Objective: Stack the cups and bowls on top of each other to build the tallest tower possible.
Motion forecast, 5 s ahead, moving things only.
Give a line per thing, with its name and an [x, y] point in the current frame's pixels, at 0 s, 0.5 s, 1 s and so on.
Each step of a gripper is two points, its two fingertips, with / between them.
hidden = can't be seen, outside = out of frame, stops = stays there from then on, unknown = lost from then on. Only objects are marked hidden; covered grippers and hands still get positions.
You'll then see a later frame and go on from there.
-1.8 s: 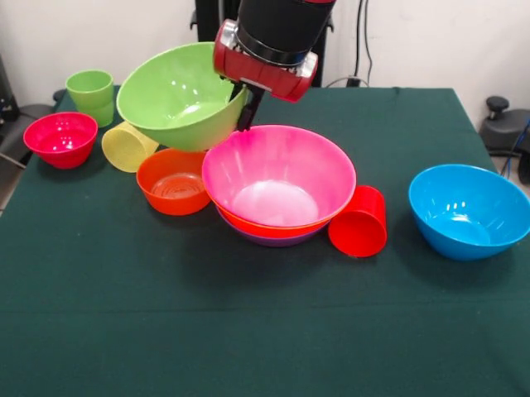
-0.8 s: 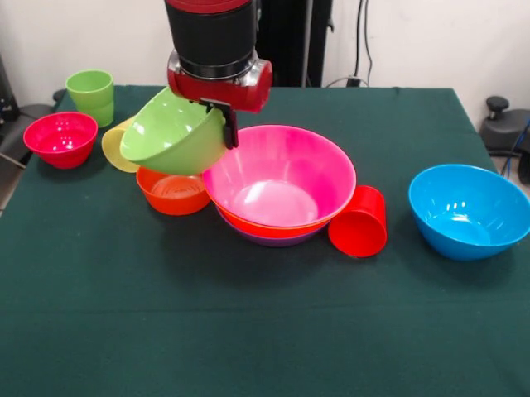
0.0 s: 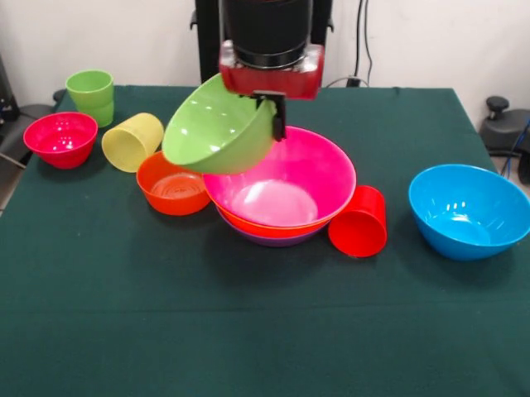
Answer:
light green bowl: [220, 123] [260, 120] [284, 120] [283, 125] [272, 130] [265, 131] [259, 130] [242, 129] [238, 128] [242, 127] [253, 139]
gripper: [269, 142]/[269, 142] [317, 136]/[317, 136] [349, 136]/[349, 136] [348, 143]/[348, 143] [336, 150]/[336, 150] [330, 150]/[330, 150] [325, 149]/[325, 149] [304, 147]/[304, 147] [300, 146]/[300, 146] [305, 145]/[305, 145] [308, 145]/[308, 145]

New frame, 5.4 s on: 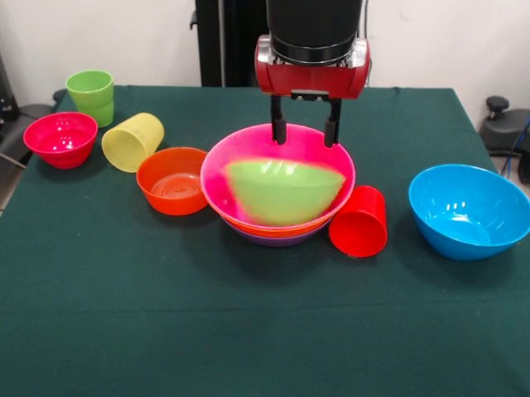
light green bowl: [283, 190] [267, 183] [272, 184] stops
gripper: [318, 146]/[301, 145] [328, 145]/[291, 142] [329, 144]/[291, 142] [329, 144]/[292, 142] [355, 141]/[318, 139] [409, 135]/[374, 134] [436, 133]/[402, 133] [432, 145]/[399, 145] [420, 166]/[386, 164] [416, 175]/[380, 171] [432, 154]/[396, 149]

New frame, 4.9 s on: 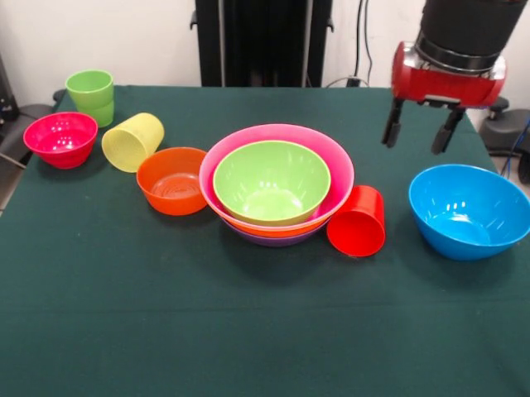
gripper: [431, 155]/[395, 150] [466, 150]/[428, 143] [469, 153]/[430, 145] [444, 167]/[409, 159] [409, 158]/[378, 149] [407, 157]/[376, 149] [418, 161]/[385, 152] [452, 144]/[412, 136] [482, 135]/[436, 128] [482, 174]/[436, 167] [471, 222]/[428, 213]

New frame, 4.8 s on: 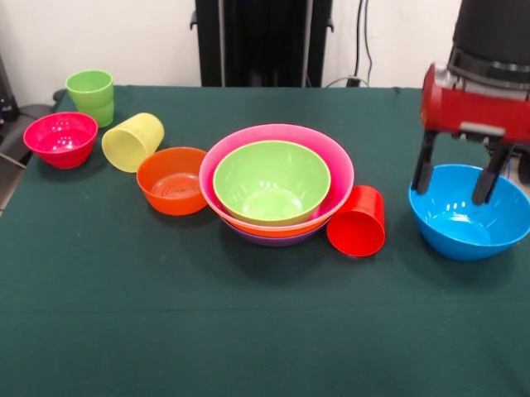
gripper: [477, 207]/[432, 199] [466, 230]/[424, 221] [454, 220]/[413, 214] [454, 215]/[412, 210] [452, 190]/[410, 185] [430, 186]/[387, 180] [424, 197]/[382, 192] [432, 214]/[392, 209] [431, 211]/[392, 206] [424, 210]/[385, 205] [420, 209]/[382, 203]

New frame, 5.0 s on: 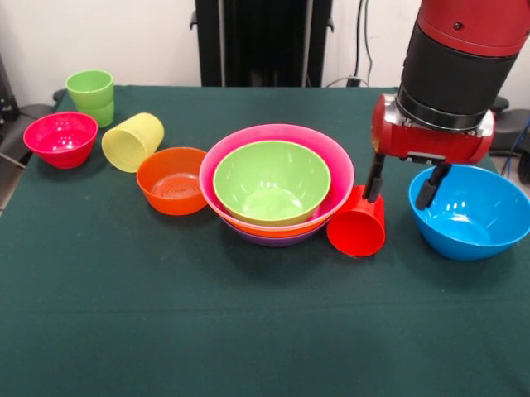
gripper: [420, 209]/[382, 203] [429, 208]/[392, 203] [438, 203]/[402, 198] [441, 207]/[405, 202] [416, 217]/[383, 211] [395, 219]/[365, 213] [393, 214]/[363, 209] [393, 210]/[362, 204] [396, 202]/[365, 196] [419, 181]/[384, 174] [448, 163]/[408, 156]

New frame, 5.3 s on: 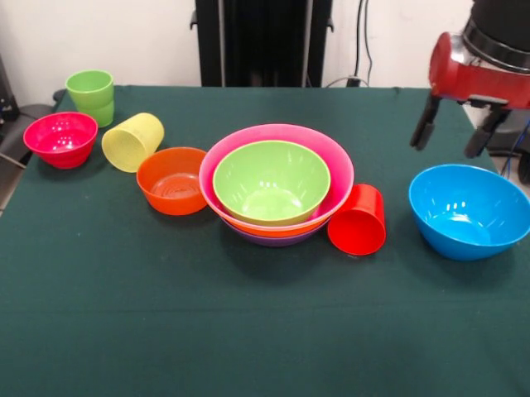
gripper: [478, 156]/[439, 150] [495, 154]/[457, 149] [448, 167]/[413, 161] [423, 170]/[390, 163] [437, 163]/[404, 157] [441, 179]/[408, 173] [442, 194]/[407, 188] [456, 190]/[419, 184] [461, 196]/[423, 191] [424, 207]/[386, 201] [406, 211]/[368, 205]

